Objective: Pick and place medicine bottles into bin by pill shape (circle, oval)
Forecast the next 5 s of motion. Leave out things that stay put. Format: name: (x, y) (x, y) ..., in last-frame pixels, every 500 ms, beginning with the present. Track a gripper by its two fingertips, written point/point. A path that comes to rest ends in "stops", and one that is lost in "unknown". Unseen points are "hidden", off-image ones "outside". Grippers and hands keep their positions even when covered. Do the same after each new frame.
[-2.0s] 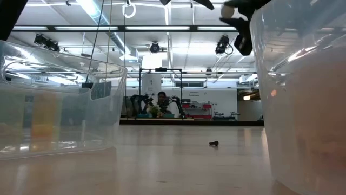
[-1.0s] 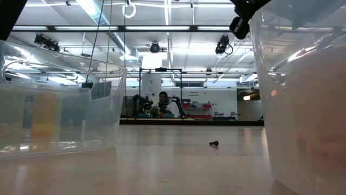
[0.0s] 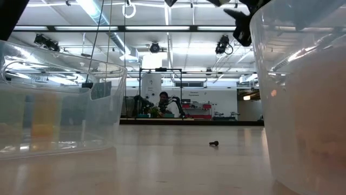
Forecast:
pale yellow medicine bottle: (223, 0) (223, 2) (241, 6) (259, 7) (273, 6) (276, 7) (275, 6) (273, 4) (270, 6) (267, 13) (265, 19)
robot's left gripper: outside/(222, 2) outside outside (261, 10)/(264, 5) (264, 19)/(267, 14) (265, 9)/(269, 4) (265, 9)/(269, 4) (265, 11)/(269, 5) (265, 11)/(269, 6) (253, 15)/(261, 6) (249, 19)/(261, 4)
robot's right gripper: outside/(224, 8) (241, 22)/(235, 33) (238, 19)/(233, 24) (251, 42)/(244, 47) (259, 52)/(250, 57) (256, 27)/(247, 35) (252, 30)/(248, 34) (252, 25)/(246, 32) (251, 23)/(247, 28) (255, 41)/(251, 45) (254, 50)/(251, 54)

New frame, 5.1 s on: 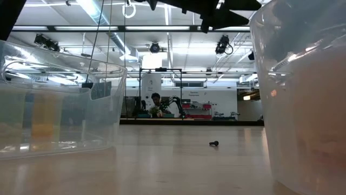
pale yellow medicine bottle: (265, 19) (245, 44) (237, 47) (236, 47) (228, 49) (216, 54) (191, 52) (165, 51) (128, 41) (91, 52) (75, 90)
robot's left gripper: (248, 20)/(260, 5) (242, 35)/(253, 23) (235, 49)/(243, 40) (235, 50)/(240, 45) (233, 48)/(236, 44) (217, 51)/(220, 46) (209, 50)/(212, 45) (179, 54)/(181, 48) (133, 30)/(133, 21) (93, 49)/(90, 42) (78, 90)/(75, 85)
robot's right gripper: (253, 53)/(250, 57) (239, 59)/(237, 62) (232, 63)/(230, 66) (232, 65)/(230, 68) (238, 68)/(233, 72) (254, 68)/(246, 74) (261, 60)/(254, 65) (263, 58)/(256, 63) stops

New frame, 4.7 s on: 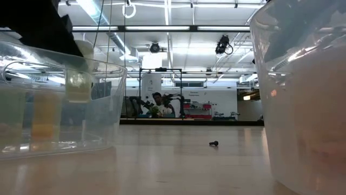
pale yellow medicine bottle: (79, 72) (71, 102) (67, 116) stops
robot's left gripper: (85, 68)/(82, 61) (76, 96)/(72, 92) (72, 106)/(66, 104) (72, 110)/(61, 107) (77, 94)/(65, 90) (95, 47)/(91, 32) (127, 15)/(125, 2) (149, 11)/(146, 1) (155, 25)/(151, 20) (147, 31)/(143, 26) (120, 29)/(116, 24)
robot's right gripper: (262, 57)/(256, 62) (262, 57)/(256, 62) (262, 57)/(256, 62) (262, 57)/(256, 63) (262, 57)/(256, 63) (262, 56)/(256, 62) (267, 26)/(259, 34) (274, 17)/(266, 27) outside/(277, 9) outside/(274, 10) (284, 8)/(274, 18)

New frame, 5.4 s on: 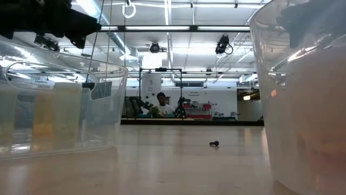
robot's left gripper: (102, 27)/(98, 22) (88, 33)/(82, 28) (84, 43)/(78, 38) (82, 43)/(80, 42) (82, 44)/(80, 42) (82, 44)/(80, 42) (83, 35)/(81, 34) stops
robot's right gripper: (280, 13)/(275, 20) (281, 35)/(278, 41) (276, 38)/(274, 42) (276, 50)/(274, 54) (274, 49)/(271, 52) (275, 52)/(272, 55) (276, 59)/(273, 62) stops

